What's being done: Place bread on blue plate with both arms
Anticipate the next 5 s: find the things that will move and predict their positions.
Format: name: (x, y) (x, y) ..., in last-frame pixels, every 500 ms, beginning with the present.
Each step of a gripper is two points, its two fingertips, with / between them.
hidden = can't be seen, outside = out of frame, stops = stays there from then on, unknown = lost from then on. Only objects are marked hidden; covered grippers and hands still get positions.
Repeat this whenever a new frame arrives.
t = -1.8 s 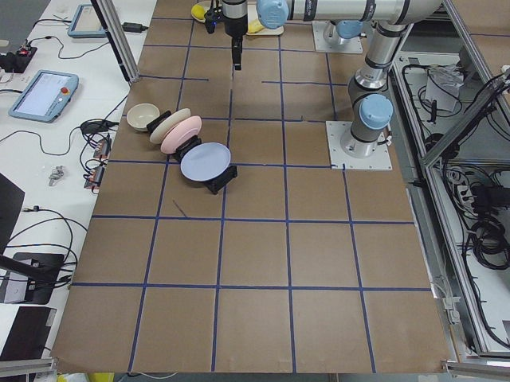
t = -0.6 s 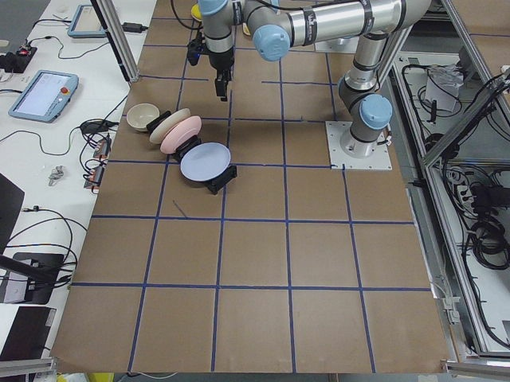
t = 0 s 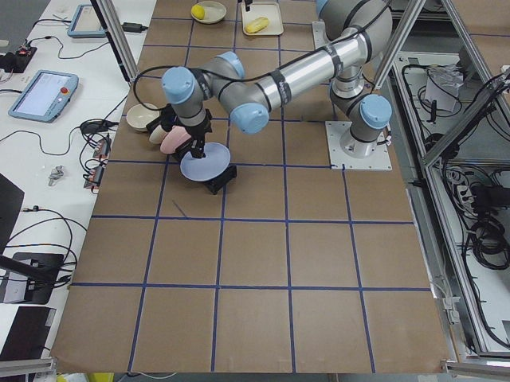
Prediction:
blue plate: (206, 162) hidden hidden hidden hidden hidden hidden (241, 85) (236, 81) (230, 76) (226, 74)
yellow bread: (257, 25) (257, 25) (257, 25) (257, 25) (257, 25) hidden hidden hidden hidden hidden (242, 1)
robot's left gripper: (204, 156)/(210, 133) (193, 183)/(199, 161) (198, 188)/(203, 167) (203, 182)/(205, 171) (203, 177)/(204, 175) (214, 169)/(214, 167) (235, 138)/(235, 136) (239, 100)/(239, 99) (234, 82)/(234, 81) (226, 81)/(227, 79) (225, 82)/(225, 80)
robot's right gripper: (249, 12)/(241, 4) (252, 20)/(243, 12) (257, 27)/(249, 18) (258, 27)/(250, 19) (258, 28)/(250, 20) (260, 31)/(252, 23) (257, 30)/(254, 26) (252, 20)/(251, 19) (246, 6)/(246, 5) outside (242, 1)/outside

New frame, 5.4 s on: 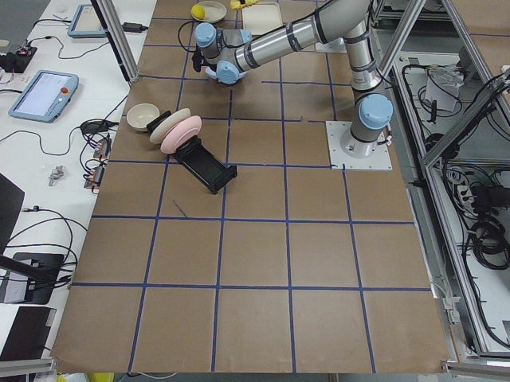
yellow bread: (243, 2) hidden hidden hidden (221, 60) (221, 63) (221, 67) (221, 71) stops
robot's left gripper: (226, 81)/(226, 79) (219, 85)/(219, 72) (224, 82)/(226, 66) (231, 68)/(234, 52) (237, 65)/(239, 50) stops
robot's right gripper: (243, 5)/(243, 4) (244, 8)/(244, 7) (240, 18)/(239, 16) (224, 44)/(224, 42) (221, 63)/(220, 59) (221, 69)/(218, 63) (220, 69)/(216, 58) (220, 56)/(216, 44) (231, 22)/(229, 11) (238, 10)/outside (242, 8)/outside

